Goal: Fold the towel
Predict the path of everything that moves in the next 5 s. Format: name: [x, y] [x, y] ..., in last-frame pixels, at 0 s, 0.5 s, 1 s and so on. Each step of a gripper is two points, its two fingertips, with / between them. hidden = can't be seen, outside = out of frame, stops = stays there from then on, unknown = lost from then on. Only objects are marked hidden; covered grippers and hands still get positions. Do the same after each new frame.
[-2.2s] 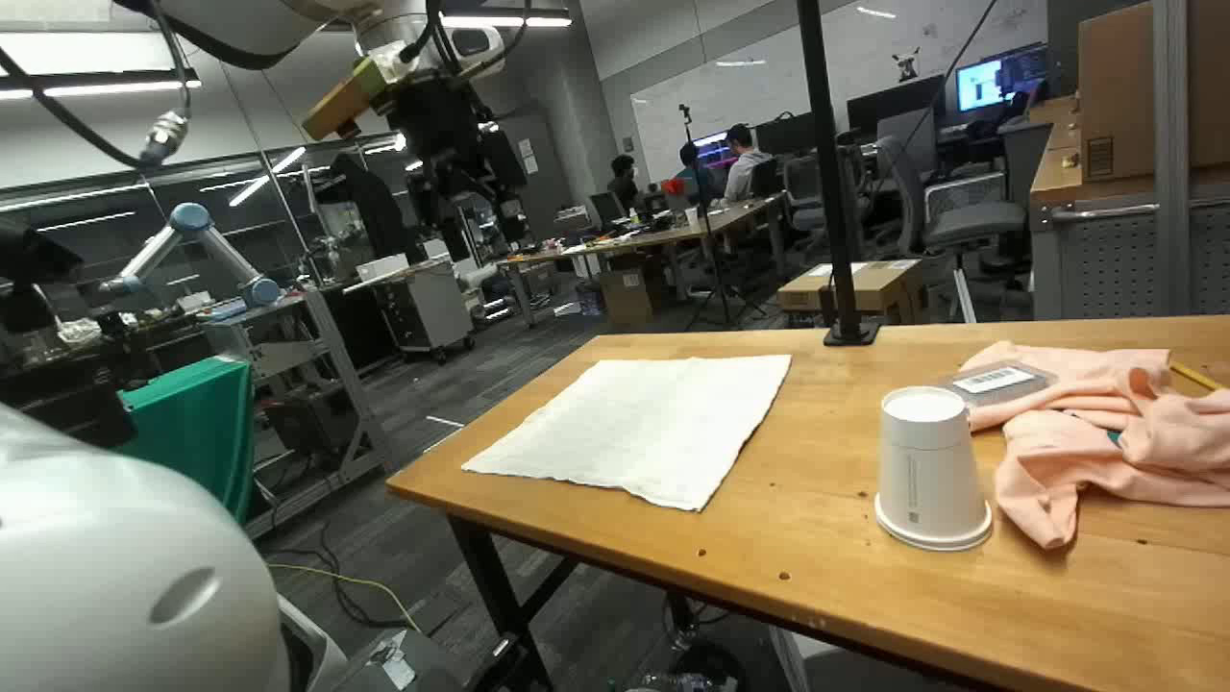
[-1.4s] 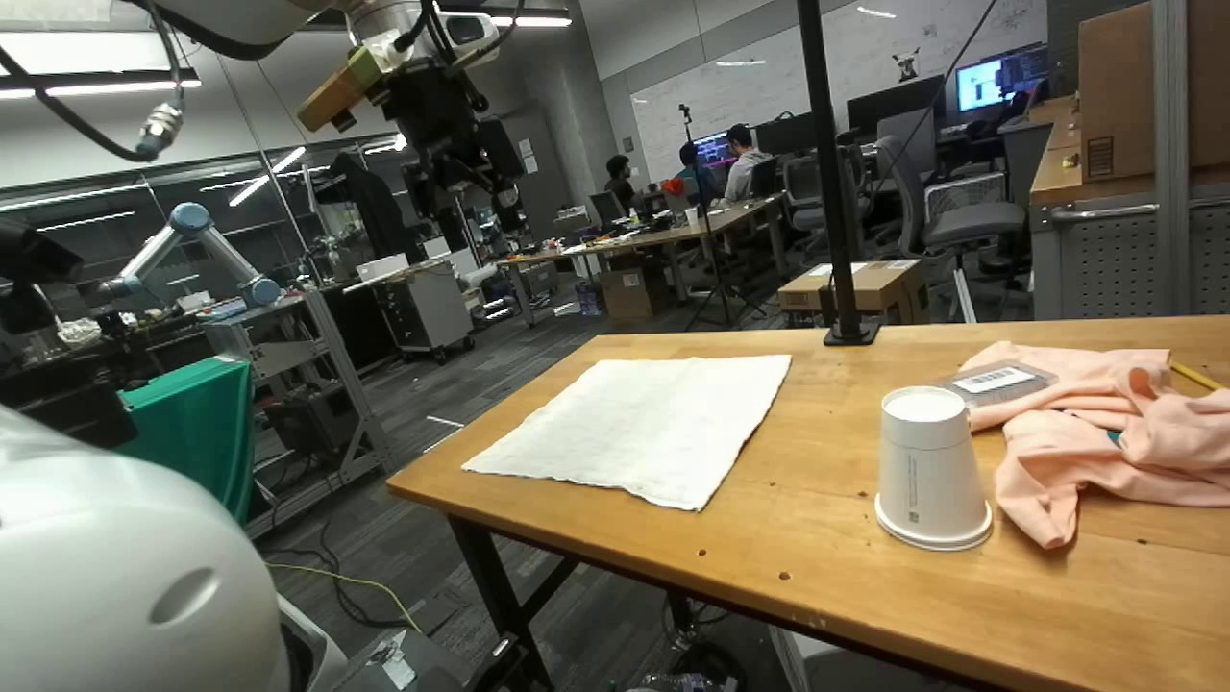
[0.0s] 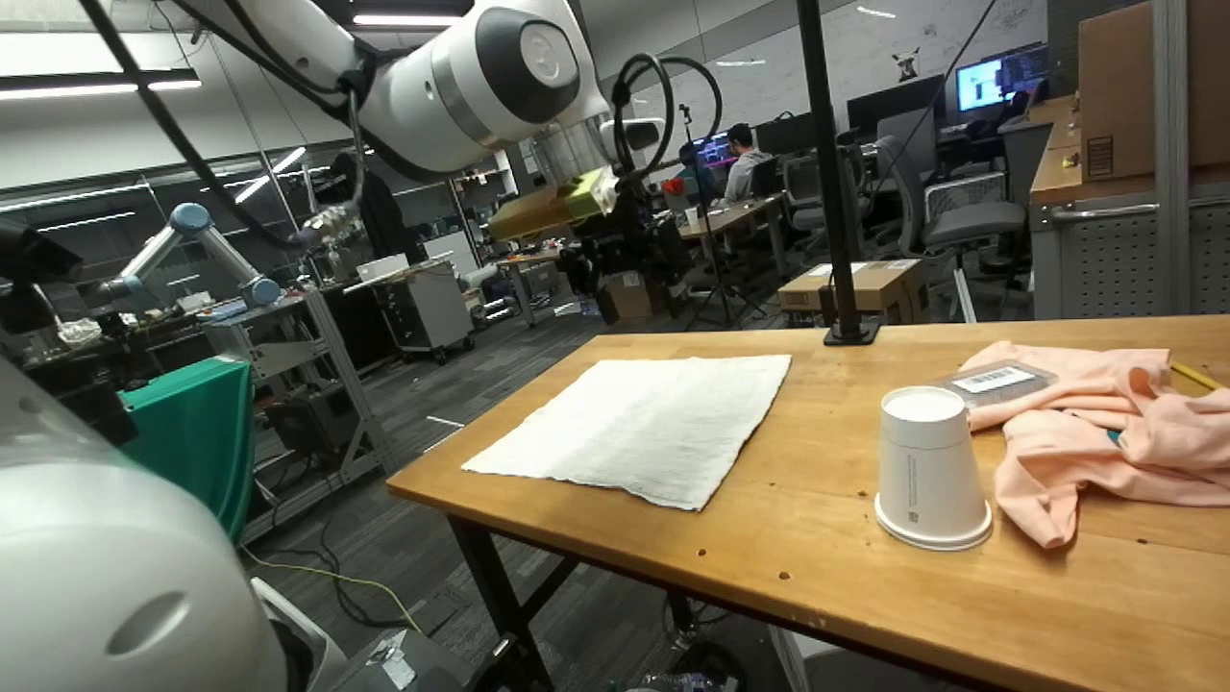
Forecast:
gripper: [677, 313]/[616, 321] [707, 367]/[644, 369] [716, 400]/[653, 398] [727, 437]/[664, 430] [733, 476]/[670, 465] [731, 501]/[669, 487] [726, 502]/[683, 491] [714, 511]/[706, 509] [741, 523]/[732, 522] [690, 414]/[683, 416] [642, 370]/[636, 373]

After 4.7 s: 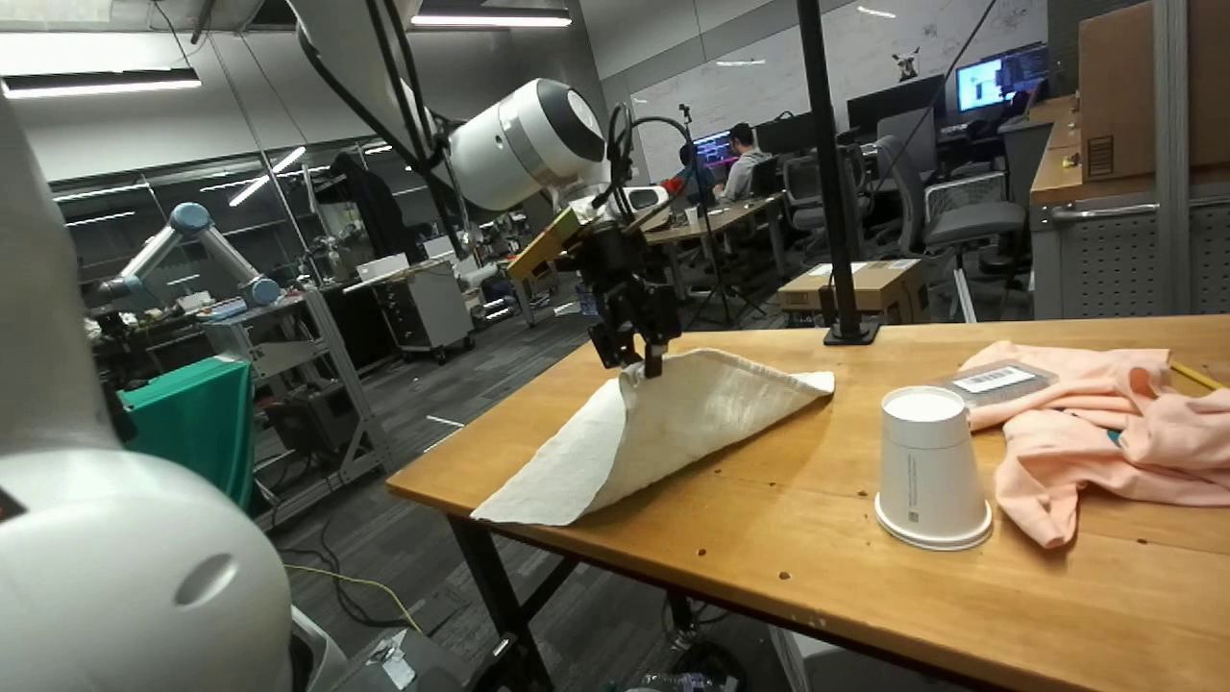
gripper: [660, 382]/[653, 385] [636, 364]/[630, 366] [627, 343]/[622, 345] [611, 329]/[606, 331] [605, 333]/[587, 338] [636, 317]/[596, 327] [704, 297]/[661, 303] [765, 290]/[719, 297] [775, 318]/[728, 323] [793, 353]/[744, 355] [805, 346]/[756, 347]

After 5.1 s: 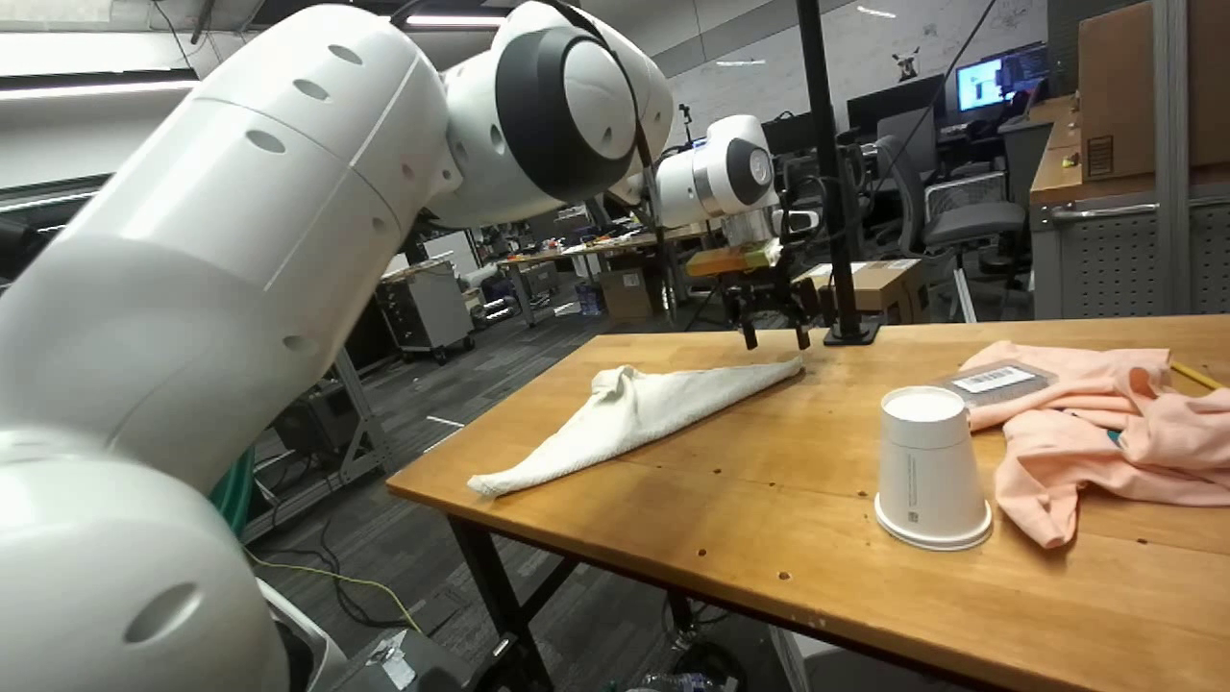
white towel: [630, 419] [630, 419] [627, 419] [627, 417] [626, 412] [619, 413] [607, 420] [594, 427] [579, 441] [573, 450] [573, 454]
gripper: [805, 348]/[756, 350] [800, 379]/[751, 377] [786, 382]/[758, 380] [767, 371]/[764, 371] [748, 324]/[746, 324] [707, 300]/[705, 300] [645, 319]/[643, 319] [587, 399]/[584, 399] [537, 475]/[535, 474] [535, 487]/[515, 480] [537, 486]/[510, 478]

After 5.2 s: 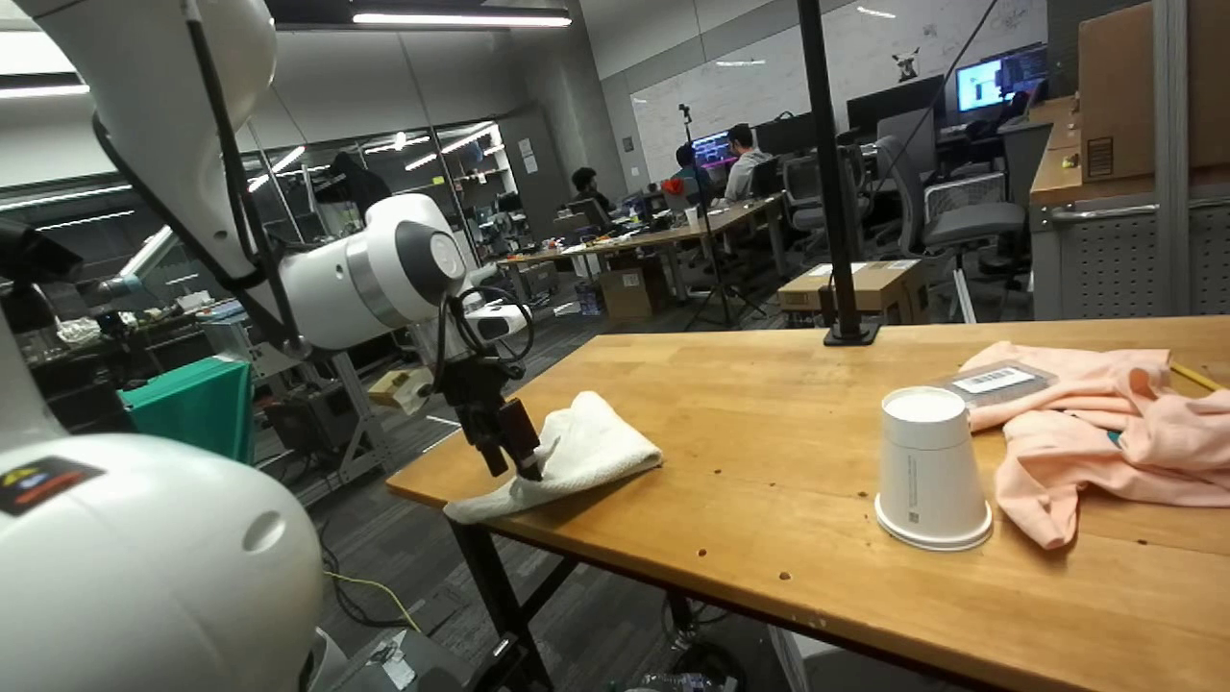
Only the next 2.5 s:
gripper: [534, 482]/[502, 473] [518, 487]/[501, 482] [503, 487]/[502, 486] [493, 489]/[490, 489] [490, 489]/[484, 488] [494, 489]/[480, 487]

